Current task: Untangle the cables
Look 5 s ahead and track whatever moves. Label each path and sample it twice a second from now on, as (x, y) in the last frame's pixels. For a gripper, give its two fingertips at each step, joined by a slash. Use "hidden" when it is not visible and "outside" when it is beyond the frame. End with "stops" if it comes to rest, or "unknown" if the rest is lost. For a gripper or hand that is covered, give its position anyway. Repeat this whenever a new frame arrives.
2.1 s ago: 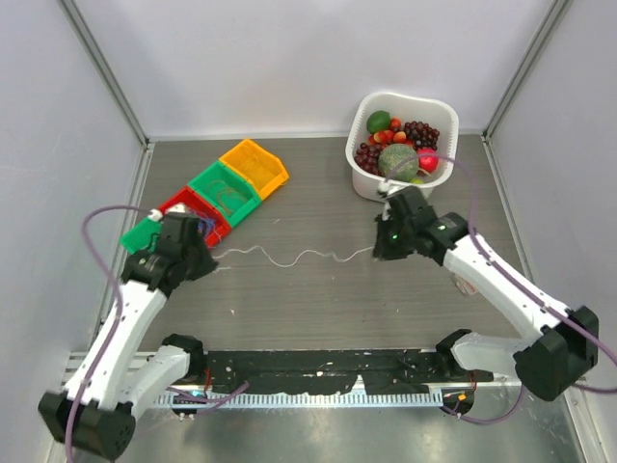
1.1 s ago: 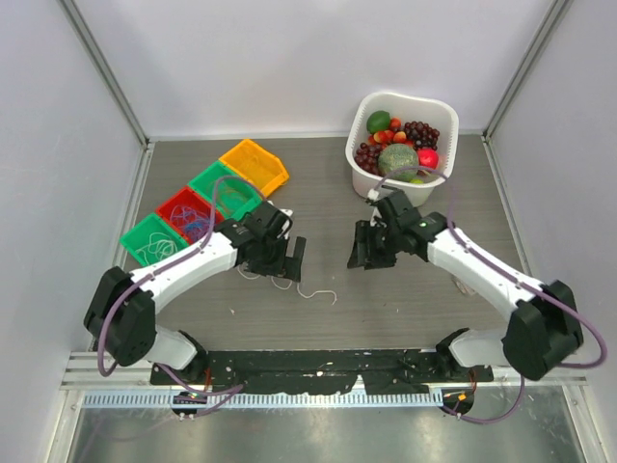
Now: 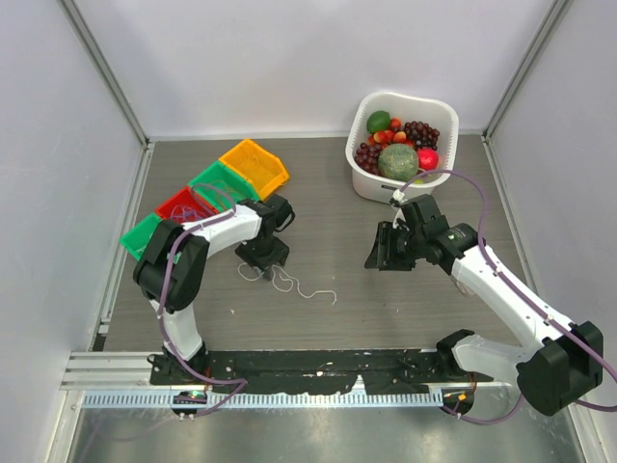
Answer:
white cable: (285, 282) (275, 284) (207, 269) (145, 254) (137, 233) (137, 212) (145, 233) (153, 247) (160, 250) (157, 251) (148, 256)
robot's left gripper: (268, 278)/(280, 266) (263, 271)/(263, 271) (171, 223)/(172, 223) (129, 179)/(129, 179) (110, 165)/(110, 165) (97, 149)/(97, 149) (120, 191)/(120, 191) (148, 247)/(148, 247) (164, 248)/(164, 248) (143, 241)/(161, 228) (111, 256)/(135, 228)
robot's right gripper: (367, 265)/(379, 267) (368, 266)/(379, 267) (363, 261)/(373, 261) (361, 263)/(370, 263) (360, 263)/(369, 264) (360, 263)/(369, 263) (360, 263)/(369, 263) (362, 261)/(371, 261) (364, 260)/(373, 260) (364, 259)/(373, 260) (364, 252)/(373, 253)

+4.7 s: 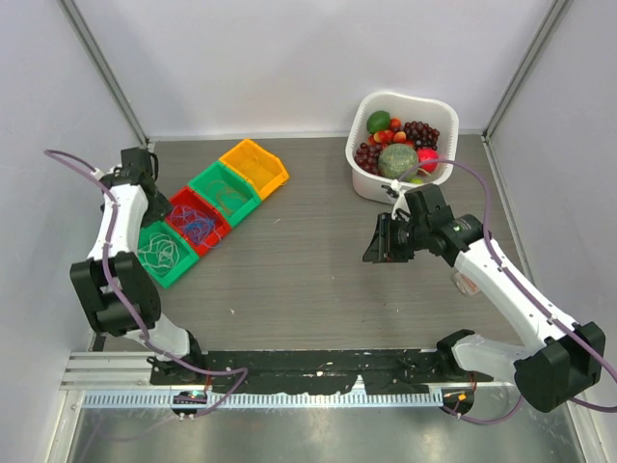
white cable: (155, 253) (144, 258) (146, 256) (149, 254) (150, 252) (151, 251) (152, 250) hidden hidden hidden hidden
robot's left gripper: (134, 239)/(159, 221) (95, 273)/(113, 248) (97, 278)/(115, 262) (110, 274)/(110, 274) (124, 230)/(124, 230) (151, 235)/(153, 233) (119, 246)/(141, 219) (223, 199)/(256, 188) (283, 166)/(318, 168) stops
robot's right gripper: (365, 258)/(373, 259) (366, 255)/(374, 256) (366, 254)/(374, 255) (366, 253)/(373, 254) (364, 253)/(370, 254) (363, 253)/(369, 254) (362, 239)/(369, 241) (400, 213)/(430, 219) (472, 187)/(507, 203) stops

